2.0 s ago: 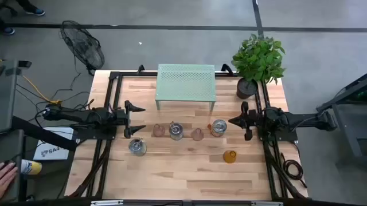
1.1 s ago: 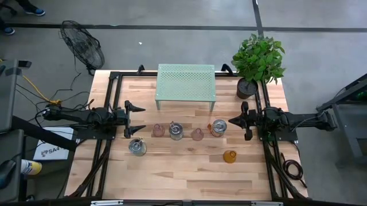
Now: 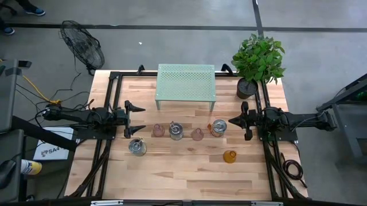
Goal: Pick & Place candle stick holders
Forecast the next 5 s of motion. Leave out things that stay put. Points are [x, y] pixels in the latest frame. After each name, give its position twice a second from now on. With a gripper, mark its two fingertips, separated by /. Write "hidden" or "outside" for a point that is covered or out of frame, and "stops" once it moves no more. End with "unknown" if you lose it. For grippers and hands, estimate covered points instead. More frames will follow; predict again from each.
robot's right gripper: [228, 121]/[228, 121] [228, 121]/[228, 121] [228, 121]/[228, 121] [226, 120]/[226, 119] [225, 122]/[226, 113] [224, 123]/[226, 113] [225, 118]/[229, 110] [226, 127]/[229, 118] [230, 142]/[228, 130] [225, 139]/[221, 128] [226, 138]/[222, 128]

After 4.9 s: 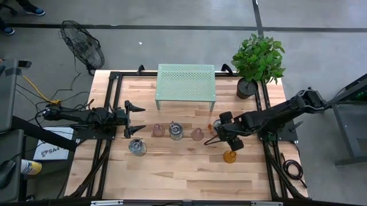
orange candle jar with metal lid: [218, 128] [218, 128] [218, 128] [218, 128] [218, 128] [219, 128] [219, 129] [218, 125] [215, 115] [212, 104] [210, 91]
robot's right gripper: [225, 138]/[222, 128] [225, 137]/[222, 128] [225, 135]/[223, 129] [225, 134]/[223, 130] [224, 134]/[223, 131] [224, 135]/[224, 135] [225, 135]/[225, 135] [224, 134]/[224, 134] [221, 132]/[221, 132] [221, 113]/[221, 113] [211, 93]/[211, 93]

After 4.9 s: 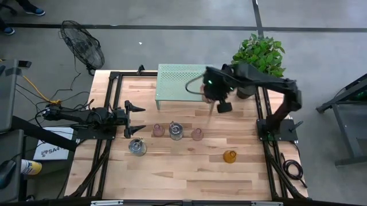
orange candle jar with metal lid: [210, 94] [209, 81] [203, 70] [205, 67] stops
robot's right gripper: [213, 96]/[213, 96] [213, 82]/[213, 82] [207, 71]/[207, 71] stops

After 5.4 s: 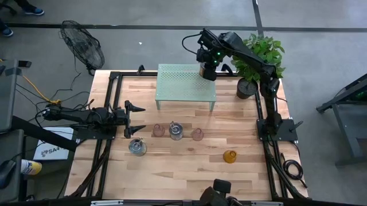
robot's right gripper: [206, 70]/[206, 70] [204, 70]/[205, 67] [205, 69]/[207, 63] [209, 71]/[211, 65] [211, 85]/[213, 78] [206, 109]/[207, 102] [203, 127]/[203, 120] [196, 130]/[195, 124] [200, 131]/[200, 124] [208, 134]/[209, 128] [209, 134]/[210, 128]

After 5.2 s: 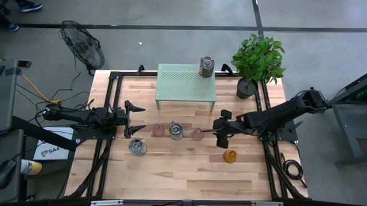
amber glass candlestick holder: [230, 156] [230, 156] [230, 156] [230, 156] [230, 156] [230, 156] [229, 156] [228, 156] [224, 154] [218, 149] [213, 140]
robot's right gripper: [212, 133]/[213, 126] [233, 146]/[235, 138] [243, 160]/[247, 153] [238, 162]/[242, 156] [233, 161]/[235, 154] [230, 159]/[231, 151] [228, 158]/[229, 151] [227, 157]/[229, 152] [224, 156]/[225, 151] [215, 152]/[216, 146] [211, 142]/[211, 136]

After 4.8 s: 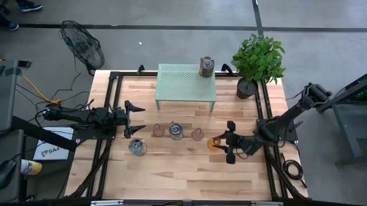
amber glass candlestick holder: [214, 144] [210, 133] [207, 126] [204, 121] [200, 119] [196, 118] [188, 116] [181, 116] stops
robot's left gripper: [146, 111]/[146, 126] [146, 111]/[146, 126] [146, 111]/[146, 126] [145, 109]/[146, 123] [144, 105]/[147, 117] [161, 105]/[165, 120] [175, 101]/[181, 118] [181, 104]/[185, 120] [182, 105]/[186, 121] [183, 107]/[187, 120] [183, 108]/[186, 119]
robot's right gripper: [212, 145]/[213, 139] [208, 135]/[209, 129] [204, 126]/[204, 121] [203, 122]/[203, 117] [202, 120]/[202, 114] [195, 117]/[195, 112] [188, 117]/[187, 112] [180, 117]/[180, 111] stops

